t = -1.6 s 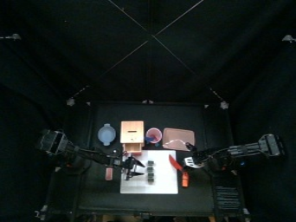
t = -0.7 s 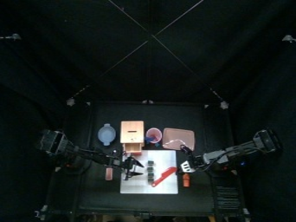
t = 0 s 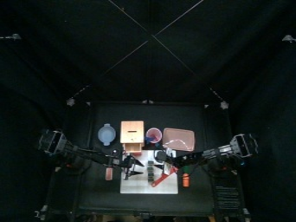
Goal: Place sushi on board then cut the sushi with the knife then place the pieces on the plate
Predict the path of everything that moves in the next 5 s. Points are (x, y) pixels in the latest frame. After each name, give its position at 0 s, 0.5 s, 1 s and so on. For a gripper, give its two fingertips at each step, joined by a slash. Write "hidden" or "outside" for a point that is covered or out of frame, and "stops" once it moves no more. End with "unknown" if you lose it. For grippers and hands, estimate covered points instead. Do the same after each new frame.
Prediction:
dark green sushi piece: (151, 164) (151, 164) (151, 164) (156, 161) (165, 151) (170, 141) (169, 139) stops
robot's left gripper: (143, 165)/(141, 175) (142, 164)/(140, 174) (137, 158)/(136, 168) stops
robot's right gripper: (154, 167)/(155, 158) (153, 167)/(154, 158) (150, 168)/(151, 159) (150, 166)/(151, 161) (164, 155)/(167, 150) (168, 139)/(173, 136) (165, 142)/(172, 138) (164, 152)/(169, 145) (154, 172)/(155, 162) (150, 172)/(151, 163) (148, 174)/(150, 164)

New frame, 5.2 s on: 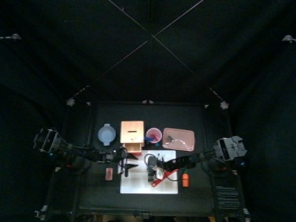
dark green sushi piece: (150, 170) (151, 168) (167, 155) (175, 144) (176, 139) stops
dark green sushi piece: (151, 176) (151, 176) (151, 176) (151, 176) (151, 176) (151, 176) (151, 176) (151, 176) (151, 176) (153, 172) (165, 160)
robot's right gripper: (149, 174)/(150, 164) (149, 171)/(150, 165) (166, 158)/(169, 153) (174, 144)/(178, 140) (172, 139)/(177, 135) (172, 143)/(179, 137) (160, 172)/(161, 163) (151, 179)/(151, 169) (150, 180)/(151, 171) (151, 178)/(151, 172) (164, 160)/(166, 154)

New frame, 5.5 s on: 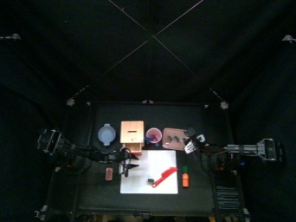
dark green sushi piece: (151, 181) (151, 181) (151, 181) (151, 181) (151, 181) (151, 181) (155, 172) (172, 157) (180, 150) (185, 144) (190, 139)
robot's right gripper: (182, 144)/(186, 141) (180, 139)/(185, 136) (179, 142)/(186, 137) (168, 164)/(170, 155) (154, 185)/(154, 175) (151, 188)/(151, 178) (151, 180)/(152, 174) (170, 160)/(173, 155) (180, 153)/(184, 150) (187, 141)/(192, 140) (187, 138)/(192, 138)

